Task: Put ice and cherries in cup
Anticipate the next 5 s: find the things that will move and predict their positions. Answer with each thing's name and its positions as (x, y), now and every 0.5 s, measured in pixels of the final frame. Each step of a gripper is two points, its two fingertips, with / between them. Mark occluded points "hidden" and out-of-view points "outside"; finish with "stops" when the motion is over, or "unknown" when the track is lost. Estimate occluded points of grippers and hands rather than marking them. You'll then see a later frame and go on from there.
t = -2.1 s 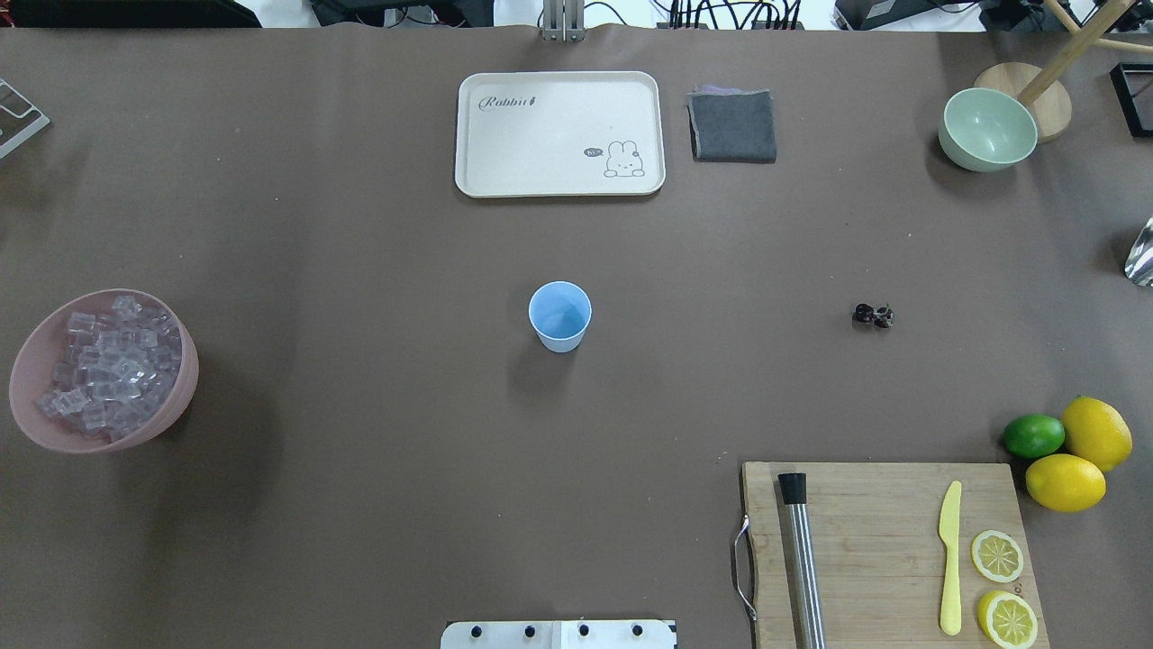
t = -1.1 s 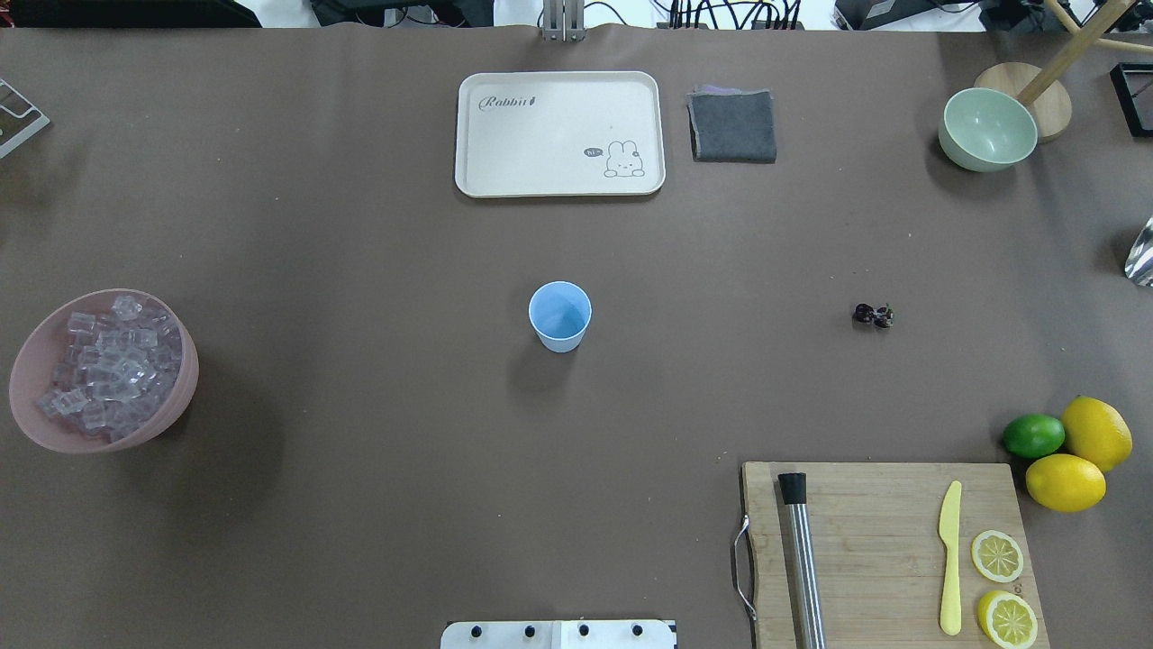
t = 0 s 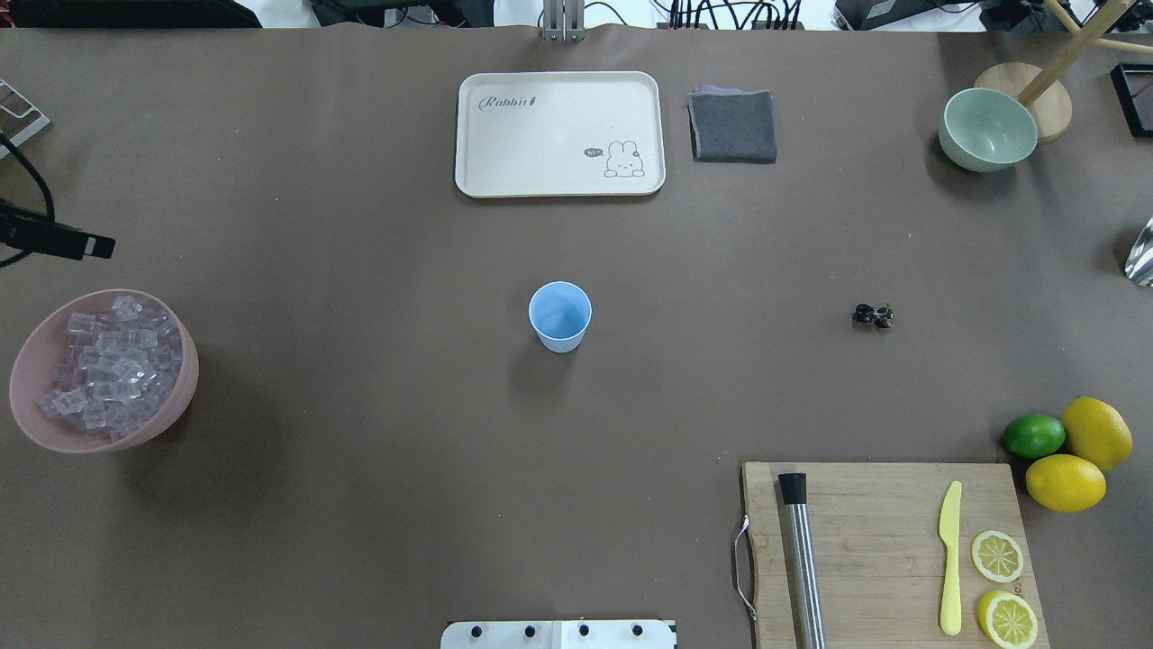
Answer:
clear ice cube: (130, 386) (130, 386) (130, 386) (130, 386) (130, 384) (131, 383) (149, 345) (282, 285) (448, 284) (526, 294) (553, 305)
robot's left gripper: (55, 228)/(110, 251) (88, 303)/(134, 339) (102, 333)/(132, 363) (114, 353)/(141, 382) (119, 361)/(140, 384) (121, 372)/(132, 384) (131, 345)/(142, 354) (268, 271)/(281, 271) (440, 286)/(455, 284) (514, 295)/(529, 290) (543, 306)/(559, 301)
robot's right gripper: outside outside outside outside outside outside outside outside outside (1150, 182)/outside (1145, 179)/outside

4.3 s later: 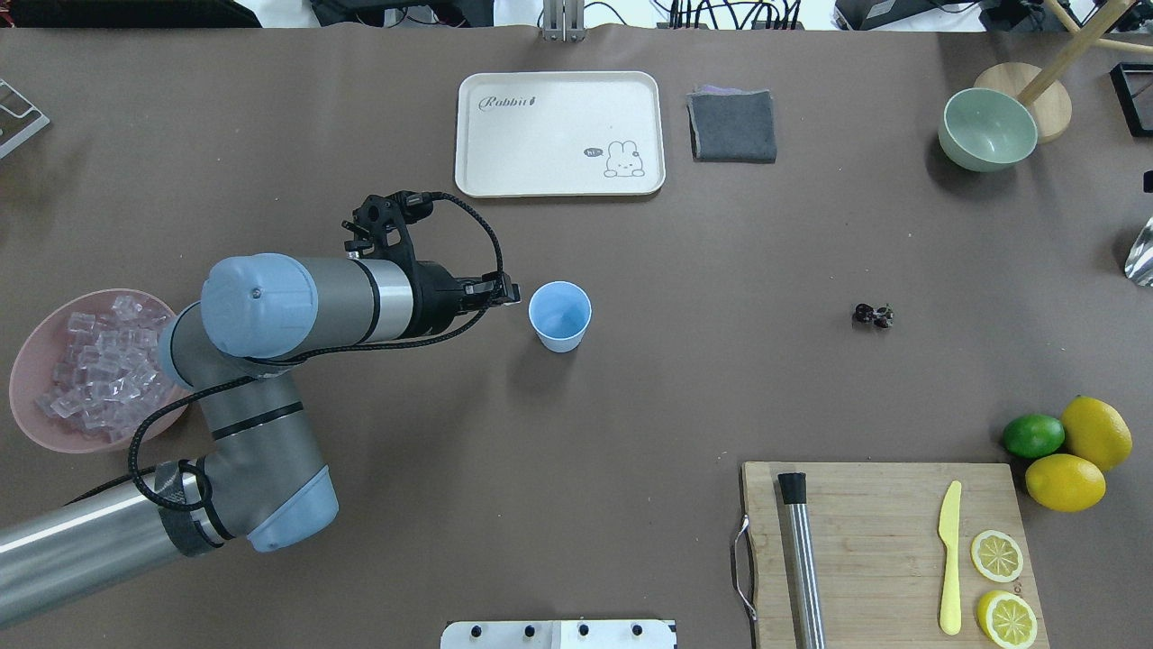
clear ice cube: (515, 292) (546, 297) (564, 326) stops
robot's left gripper: (500, 296)/(515, 292) (534, 299)/(549, 294) (543, 312)/(568, 304) (497, 313)/(558, 297) (304, 303)/(367, 311) (130, 321)/(181, 364) (73, 356)/(109, 413) (45, 363)/(80, 421) (50, 365)/(84, 421) (70, 371)/(100, 426) (76, 381)/(99, 422)

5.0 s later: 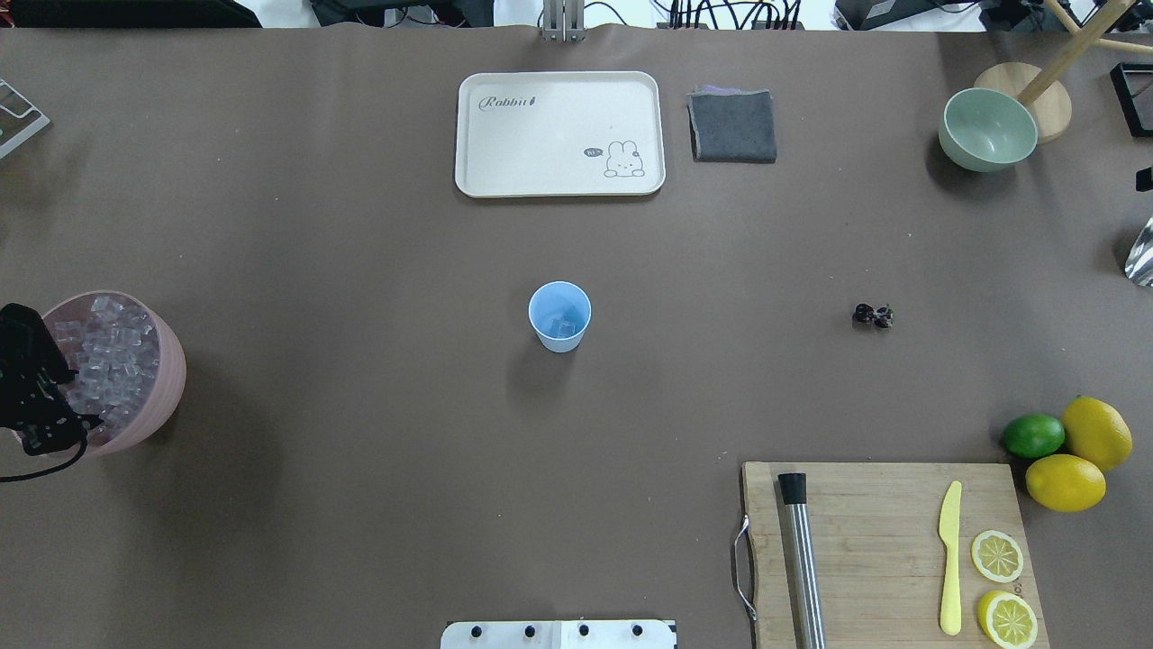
clear ice cube: (83, 395) (88, 393) (92, 387) (94, 374) (97, 338) (134, 302) (236, 257) (391, 259) (511, 277) (562, 291) (569, 301)
pink bowl of ice: (90, 373) (101, 372) (108, 370) stops
robot's left gripper: (76, 381)/(99, 422) (79, 381)/(101, 421) (85, 380)/(106, 420) (82, 363)/(103, 403) (85, 331)/(107, 368) (117, 299)/(143, 330) (215, 258)/(246, 277) (366, 261)/(403, 268) (490, 290)/(532, 291) (531, 298)/(574, 298) (539, 298)/(582, 298)

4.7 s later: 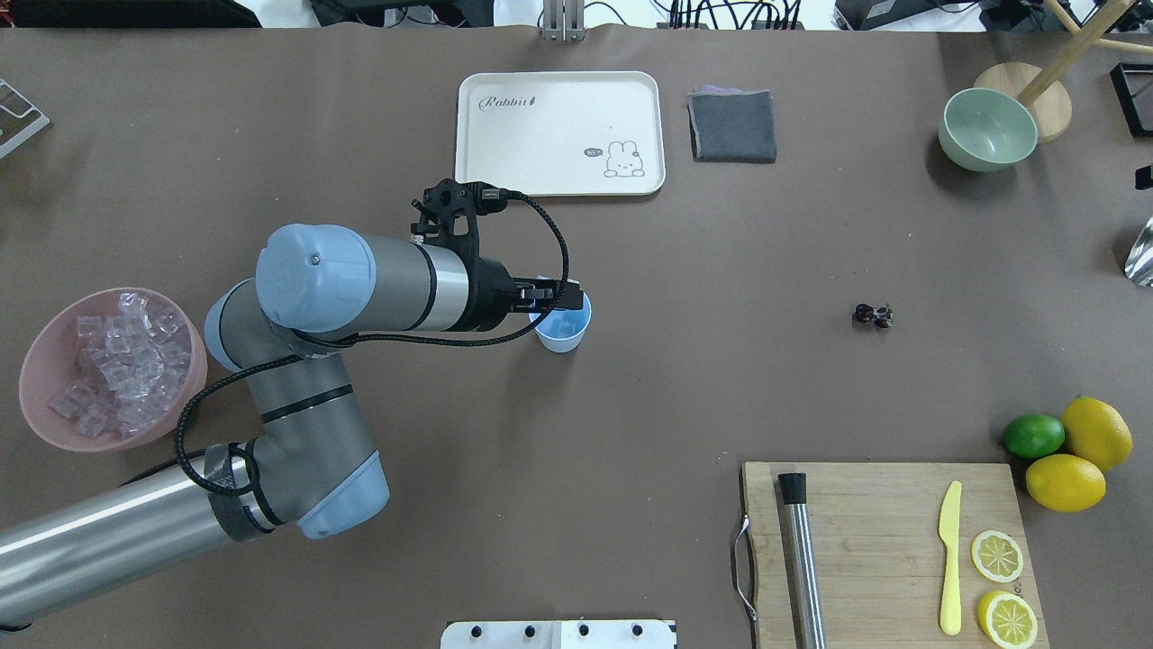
clear ice cube: (571, 296) (567, 306) (563, 317) stops
robot's left gripper: (537, 299)/(580, 299) (538, 296)/(581, 296) (526, 295)/(587, 295) (510, 288)/(572, 282) (348, 233)/(420, 243) (32, 120)/(112, 151) outside outside outside stops
robot's right gripper: (1143, 181)/outside (1142, 181)/outside (1141, 180)/outside (1135, 175)/outside (1095, 173)/outside (973, 186)/(1046, 200) (881, 219)/(955, 229) (865, 279)/(937, 280) (860, 305)/(921, 302) (874, 312)/(912, 309) (884, 312)/(899, 311)

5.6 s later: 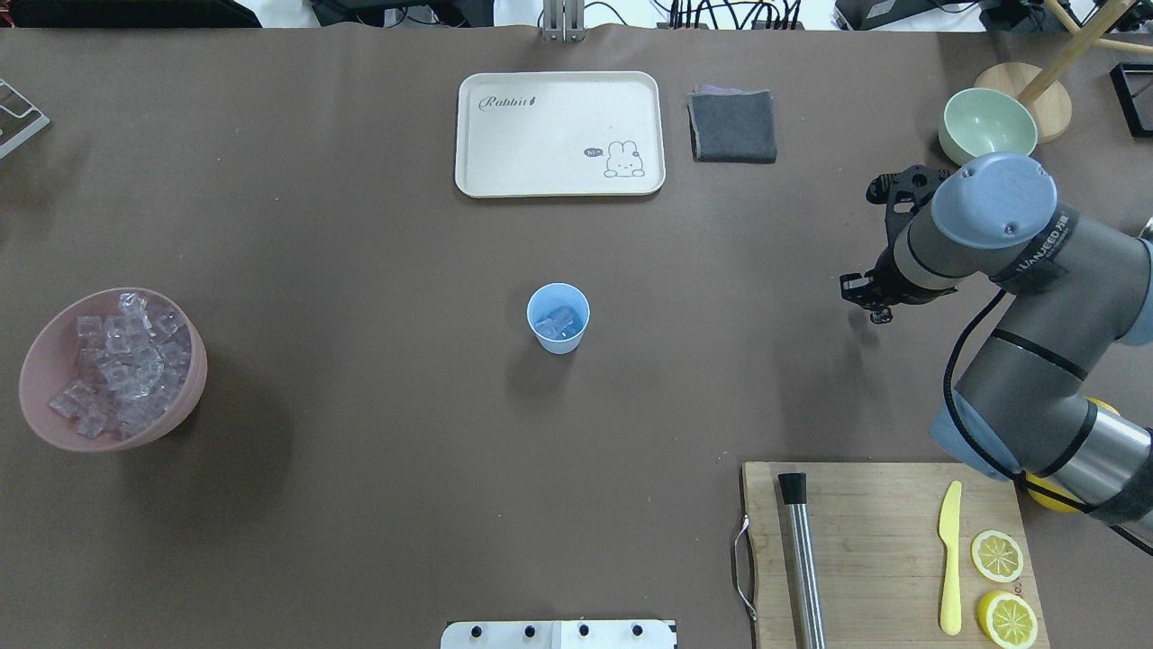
pair of dark cherries: (876, 310) (759, 286) (632, 273) (565, 286) (559, 317) stops
robot's right gripper: (871, 301)/(871, 301) (765, 273)/(766, 273) (630, 256)/(631, 256) (554, 268)/(554, 268) (536, 284)/(556, 293) (532, 284)/(600, 308) (662, 238)/(741, 248) (874, 166)/(955, 162) (1131, 187)/outside outside outside

